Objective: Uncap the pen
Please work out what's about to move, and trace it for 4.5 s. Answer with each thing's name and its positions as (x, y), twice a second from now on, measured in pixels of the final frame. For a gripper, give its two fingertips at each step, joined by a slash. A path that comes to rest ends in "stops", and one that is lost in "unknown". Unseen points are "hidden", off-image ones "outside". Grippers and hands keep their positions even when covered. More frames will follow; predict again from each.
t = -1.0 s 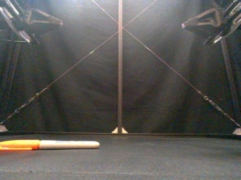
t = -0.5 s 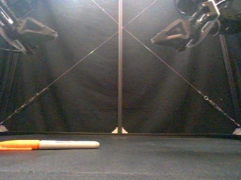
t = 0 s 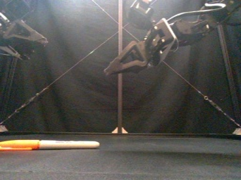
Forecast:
white pen with orange cap: (47, 145) (47, 145) (47, 145) (52, 138) (75, 105) (86, 77) (89, 63) (90, 59) stops
robot's left gripper: (40, 41)/(37, 38) (41, 54)/(25, 40) (42, 56)/(27, 42) (43, 57)/(28, 43) (50, 58)/(39, 44) (59, 51)/(51, 38) (67, 59)/(60, 45) (69, 61)/(63, 46) (68, 62)/(64, 46) (68, 60)/(66, 50)
robot's right gripper: (115, 58)/(115, 59) (89, 86)/(89, 93) (84, 115)/(85, 118) (90, 123)/(90, 124) (105, 103)/(104, 106) (112, 64)/(112, 69) (112, 58)/(112, 63) (113, 55)/(112, 60) stops

